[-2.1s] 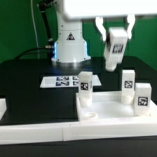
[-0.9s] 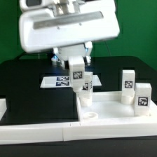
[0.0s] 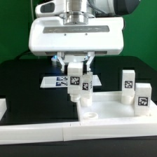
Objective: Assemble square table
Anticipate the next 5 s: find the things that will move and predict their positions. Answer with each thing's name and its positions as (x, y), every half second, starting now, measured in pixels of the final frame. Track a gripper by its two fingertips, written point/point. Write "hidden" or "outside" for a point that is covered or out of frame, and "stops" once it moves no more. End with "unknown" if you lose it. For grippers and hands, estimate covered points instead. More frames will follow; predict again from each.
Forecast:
white table leg with tags: (75, 81) (76, 80) (85, 87) (94, 88) (100, 88) (101, 87) (102, 85) (87, 81) (87, 95) (88, 97) (89, 99)
gripper: (69, 74)/(82, 74) (65, 69)/(79, 69) (80, 80)/(94, 80) (85, 80)/(99, 79) (94, 81)/(108, 80) (93, 81)/(107, 80) (95, 78)/(109, 77) (80, 73)/(95, 73) (80, 87)/(94, 87) (85, 89)/(99, 89) (85, 93)/(98, 94)

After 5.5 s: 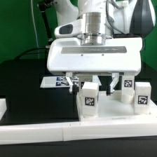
gripper: (77, 94)/(106, 94) (76, 94)/(107, 95) (86, 92)/(117, 90) (73, 97)/(104, 95) (75, 97)/(105, 95) (84, 96)/(96, 97) (86, 96)/(90, 98) (88, 95)/(92, 100) (79, 96)/(102, 98) (78, 97)/(107, 96) (85, 96)/(97, 97)

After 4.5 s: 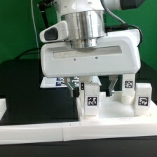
gripper: (78, 97)/(107, 96) (85, 96)/(97, 97) (93, 95)/(96, 99) (86, 94)/(97, 99) (75, 95)/(99, 98) (76, 97)/(104, 95) (84, 96)/(96, 97) (90, 95)/(93, 99) (92, 94)/(96, 101) (90, 96)/(114, 100) (75, 101)/(105, 102)

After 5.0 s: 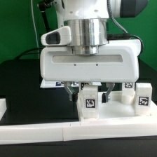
gripper: (75, 101)/(105, 102) (84, 101)/(96, 103) (90, 100)/(95, 104) (94, 101)/(93, 107) (87, 94)/(103, 100) (79, 99)/(107, 101) (85, 100)/(105, 102) (88, 100)/(98, 103) (93, 99)/(94, 104) (94, 100)/(91, 105) (99, 91)/(93, 101)

